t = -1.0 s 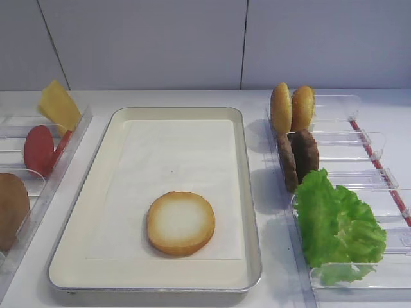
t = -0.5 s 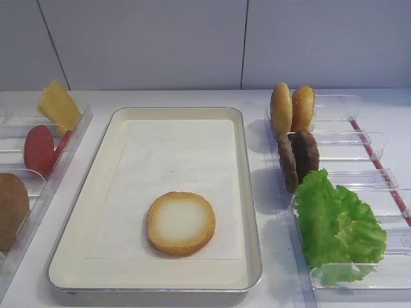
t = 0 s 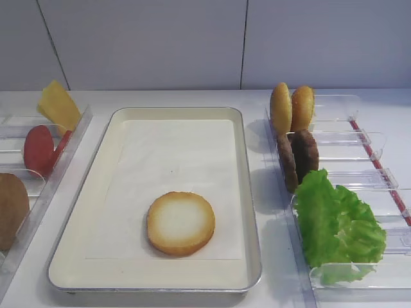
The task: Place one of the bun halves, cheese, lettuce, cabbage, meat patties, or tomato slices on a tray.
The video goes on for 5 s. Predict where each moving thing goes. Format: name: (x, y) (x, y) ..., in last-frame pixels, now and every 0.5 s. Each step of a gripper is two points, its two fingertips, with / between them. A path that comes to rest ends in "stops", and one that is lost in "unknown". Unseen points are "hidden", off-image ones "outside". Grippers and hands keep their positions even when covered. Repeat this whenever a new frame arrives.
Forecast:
green lettuce leaf: (317, 219) (317, 219) (317, 219) (312, 202) (308, 185) (277, 181) (210, 192) (145, 201) (146, 215) (160, 218) (170, 219)
robot's right gripper: outside (370, 153)/(398, 153) (313, 190)/(342, 187) (310, 194)/(327, 193) (317, 185)/(321, 184) (306, 143)/(310, 142) (196, 165)/(200, 164) (137, 170)/(141, 170) (146, 189)/(150, 189) (173, 190)/(176, 189) (185, 191)/(189, 190)

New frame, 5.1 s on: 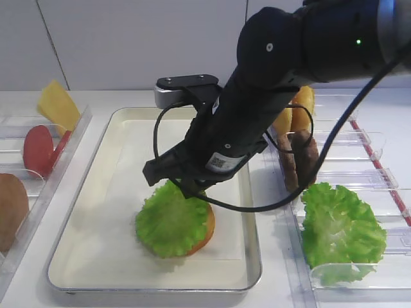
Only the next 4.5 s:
green lettuce leaf: (172, 219) (176, 219) (180, 220) stops
robot's right gripper: (187, 191)/(191, 190) (177, 200)/(206, 188) (182, 188)/(214, 173) (279, 111)/(313, 102) outside outside outside stops

